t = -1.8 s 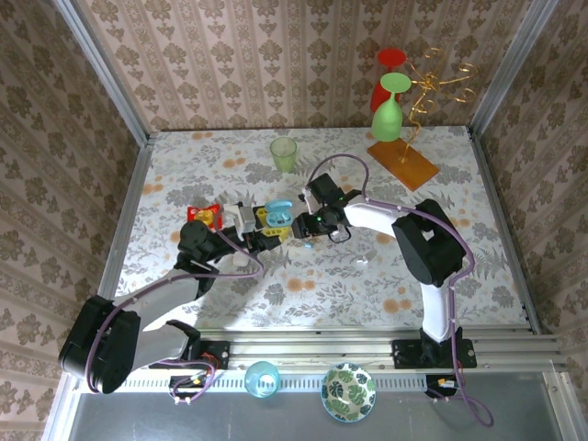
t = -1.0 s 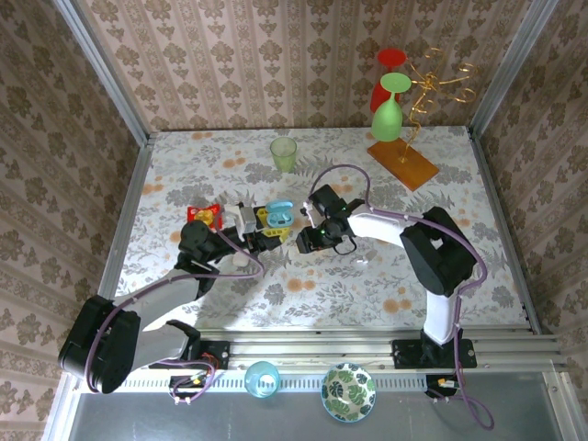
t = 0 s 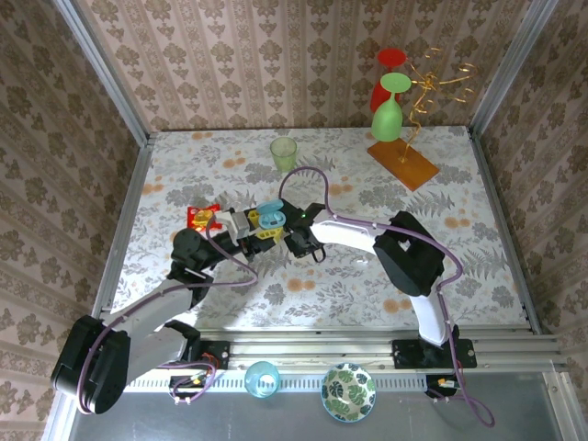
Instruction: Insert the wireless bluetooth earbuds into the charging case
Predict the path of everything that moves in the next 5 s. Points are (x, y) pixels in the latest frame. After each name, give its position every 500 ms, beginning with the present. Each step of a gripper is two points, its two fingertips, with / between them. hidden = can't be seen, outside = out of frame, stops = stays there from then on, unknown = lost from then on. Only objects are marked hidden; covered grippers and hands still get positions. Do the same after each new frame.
blue earbud: hidden hidden hidden hidden (293, 204) (273, 209) hidden hidden hidden hidden hidden
robot's left gripper: (275, 214)/(281, 226) (277, 215)/(282, 226) (277, 214)/(283, 226) (270, 205)/(278, 216) (273, 204)/(281, 214) stops
robot's right gripper: (302, 247)/(311, 243) (304, 246)/(310, 243) (309, 245)/(313, 243) (325, 221)/(328, 220) (294, 199)/(296, 198) (269, 205)/(270, 203) (263, 210)/(265, 209) (266, 209)/(268, 207) stops

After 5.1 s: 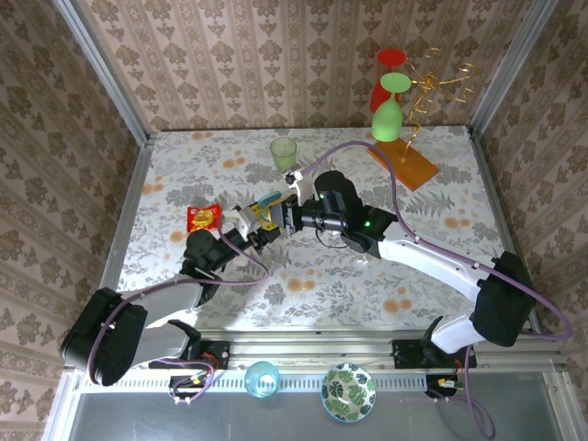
blue charging case: (271, 205) (271, 205) (271, 205) (271, 205) (279, 213) (279, 215) (278, 210) (279, 205) (280, 200) (288, 198) (303, 191)
robot's left gripper: (275, 206)/(283, 216) (275, 206)/(283, 216) (275, 206)/(283, 216) (275, 205)/(283, 215) (283, 211)/(289, 223) (282, 210)/(288, 221) (281, 205)/(288, 216) (281, 199)/(289, 210) (280, 194)/(288, 205) (269, 197)/(290, 222) (256, 212)/(280, 237)
robot's right gripper: (268, 208)/(270, 207) (266, 208)/(269, 207) (265, 210)/(272, 206) (274, 206)/(284, 200) (279, 186)/(293, 180) (282, 202)/(298, 195) (293, 196)/(304, 198) (284, 194)/(283, 204) (282, 199)/(281, 203) (292, 197)/(293, 200) (304, 188)/(309, 190)

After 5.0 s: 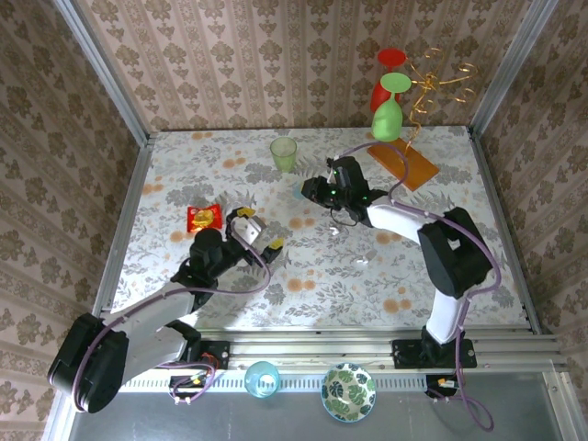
blue charging case: (303, 191) (317, 202) (318, 204) (318, 205) (318, 205) (318, 205) (318, 205) (318, 205) (318, 205) hidden (318, 205)
white charging case: (241, 258) (241, 258) (241, 258) hidden hidden hidden hidden (293, 227) (296, 223) (308, 203) (308, 186)
robot's left gripper: (256, 212)/(280, 237) (252, 214)/(277, 237) (228, 215)/(260, 227) (221, 245)/(249, 249) (231, 259)/(250, 262) (241, 256)/(253, 259) (274, 228)/(283, 237) (288, 223)/(296, 234) (288, 222)/(299, 238) (279, 201)/(299, 225) (307, 199)/(316, 226)
robot's right gripper: (304, 188)/(309, 190) (314, 196)/(322, 200) (324, 194)/(344, 201) (313, 208)/(338, 209) (314, 209)/(338, 210) (314, 209)/(337, 210) (307, 211)/(322, 212) (296, 222)/(306, 223) (299, 222)/(302, 222) (315, 202)/(317, 201) (316, 186)/(317, 184)

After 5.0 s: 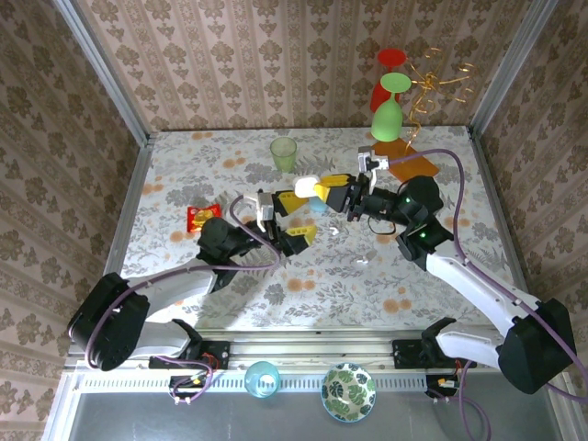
white charging case: (308, 186) (301, 199) (301, 201) (301, 204) (302, 207) (305, 214) (303, 213) (303, 208) (305, 203) stops
robot's left gripper: (307, 199)/(315, 226) (311, 199)/(316, 218) (310, 203)/(313, 214) (310, 201)/(313, 216) (310, 206)/(312, 214) (313, 214)/(314, 222) (312, 211)/(314, 227) (311, 205)/(313, 229) (300, 190)/(307, 213) (302, 194)/(307, 213) (306, 202)/(308, 212)
robot's right gripper: (317, 186)/(317, 184) (314, 199)/(314, 196) (314, 202)/(314, 199) (313, 205)/(313, 203) (314, 212)/(316, 199) (309, 216)/(311, 209) (310, 213)/(311, 208) (310, 206)/(312, 203) (314, 202)/(315, 198) (310, 201)/(311, 198) (309, 202)/(310, 198)

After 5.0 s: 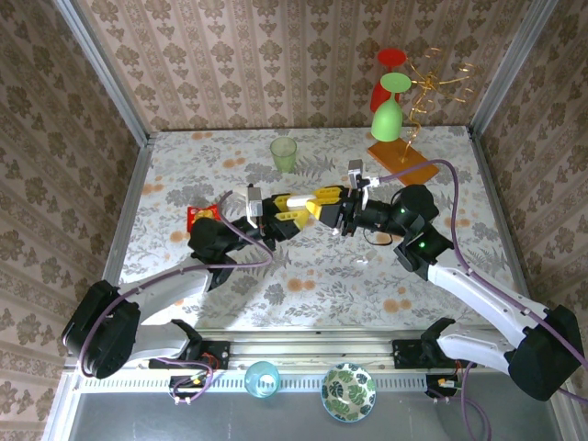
white charging case: (301, 202) (303, 204) (303, 209) (296, 209) (297, 212) (301, 216) stops
robot's left gripper: (306, 202)/(308, 212) (308, 206)/(309, 213) (308, 213)/(309, 220) (298, 210)/(301, 217) (299, 214)/(302, 221) (303, 219)/(306, 226) stops
robot's right gripper: (309, 202)/(310, 198) (307, 207)/(312, 195) (309, 194)/(319, 180) (330, 184)/(348, 172) (356, 212)/(377, 218) (364, 248)/(379, 253) (364, 258)/(374, 262) (362, 258)/(369, 261) (365, 255)/(374, 258) (358, 255)/(366, 258) (359, 256)/(364, 258)

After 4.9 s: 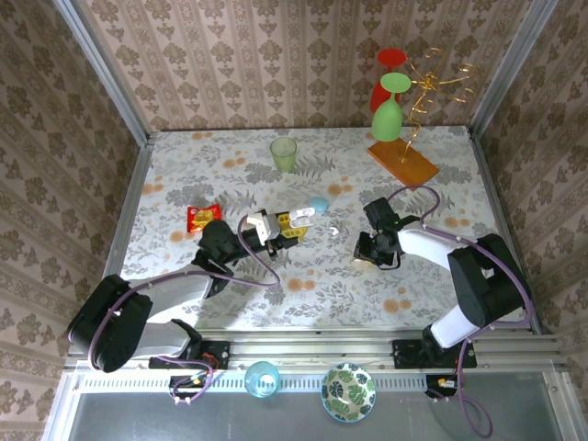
white charging case: (302, 218) (303, 219) (292, 211) (288, 215) (287, 215) (287, 215) (286, 215) (277, 213) stops
white earbud: (358, 260) hidden hidden (355, 266) (353, 266) hidden (351, 272) (351, 273) (349, 275) (346, 277) hidden
robot's left gripper: (303, 220)/(306, 227) (304, 221)/(307, 227) (293, 214)/(296, 221) (289, 217)/(292, 224) (287, 218)/(290, 224) (287, 218)/(290, 224) (288, 219)/(291, 225) (277, 214)/(281, 221) stops
robot's right gripper: (359, 256)/(365, 258) (353, 253)/(359, 254) (343, 262)/(349, 260) (340, 262)/(359, 256) (347, 263)/(364, 260) (342, 272)/(356, 270) (343, 264)/(356, 262) (342, 270)/(353, 263) (346, 275)/(354, 267) (348, 277)/(355, 270) (348, 272)/(353, 268)

